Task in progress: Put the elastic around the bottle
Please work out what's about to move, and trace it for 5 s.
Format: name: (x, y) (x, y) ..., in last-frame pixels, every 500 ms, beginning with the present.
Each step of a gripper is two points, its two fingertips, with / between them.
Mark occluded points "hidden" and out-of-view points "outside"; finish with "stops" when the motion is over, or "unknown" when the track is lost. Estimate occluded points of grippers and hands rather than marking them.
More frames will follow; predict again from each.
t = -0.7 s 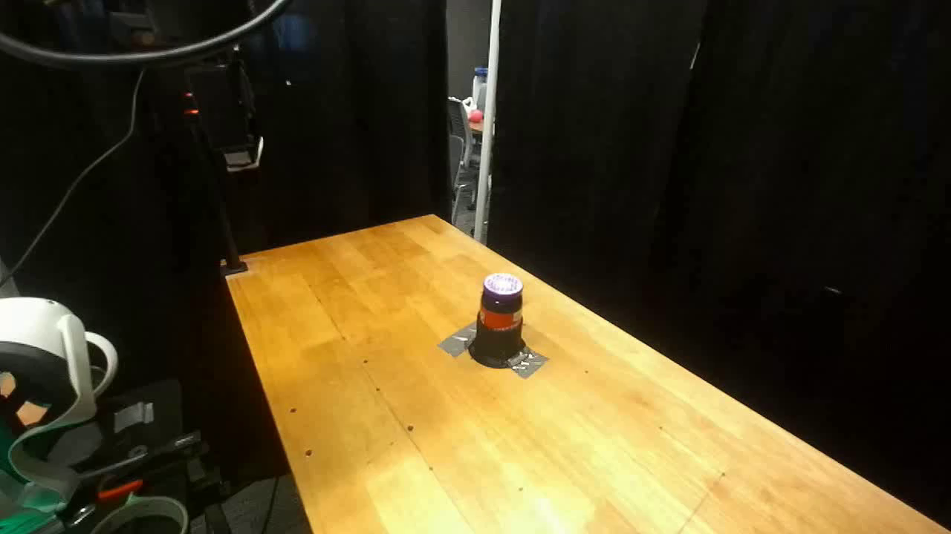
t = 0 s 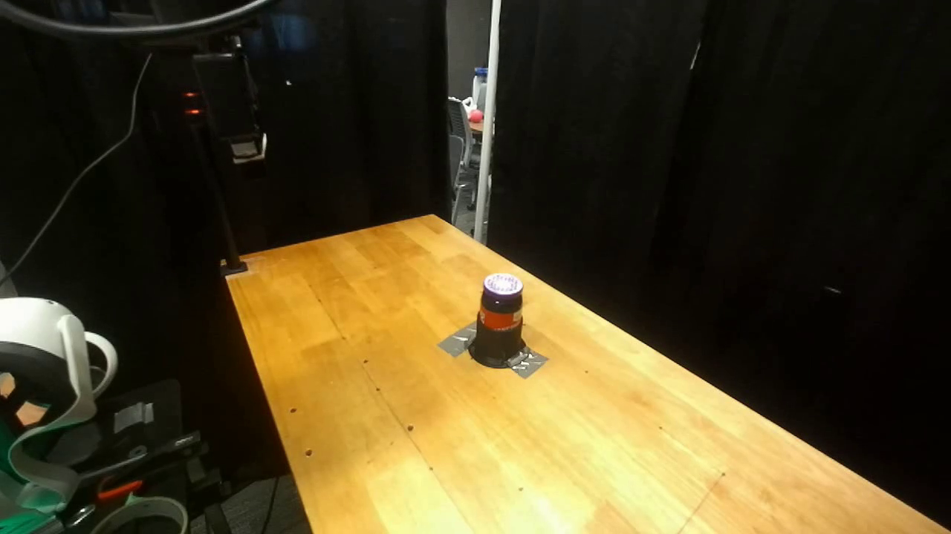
thin tan elastic band: (253, 148) (360, 177) (468, 206) (501, 243) (516, 271) (516, 283) (512, 292) (516, 300) (523, 307) (512, 308) (495, 308)
gripper: (263, 177)/(262, 149) (369, 171)/(354, 169) (483, 220)/(456, 207) (517, 258)/(494, 236) (531, 287)/(509, 261) (521, 304)/(500, 277) (518, 310)/(498, 283) (526, 317)/(507, 289) (535, 323)/(517, 293) (530, 327)/(515, 296) (493, 320)/(478, 290)

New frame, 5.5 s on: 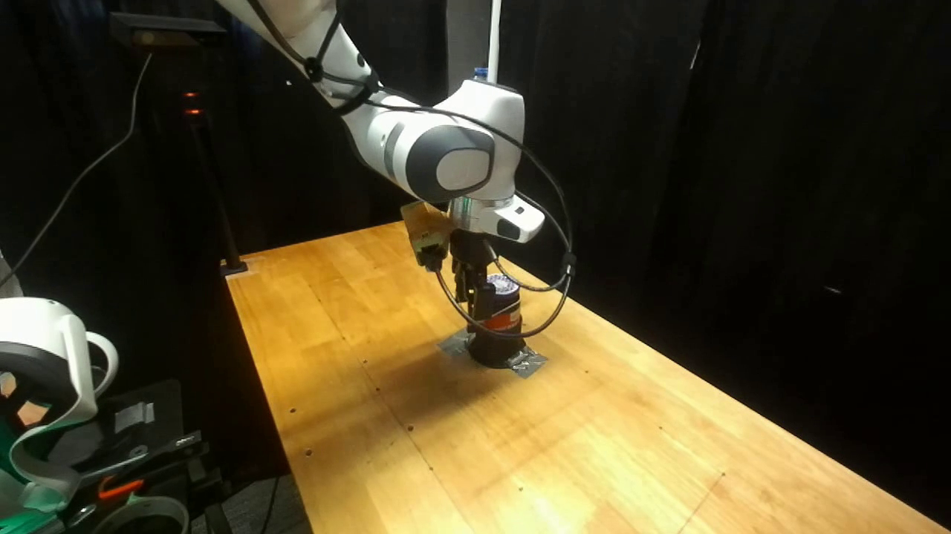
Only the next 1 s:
gripper: (472, 330)/(460, 301) (467, 314)/(462, 303) (483, 288)/(482, 285)

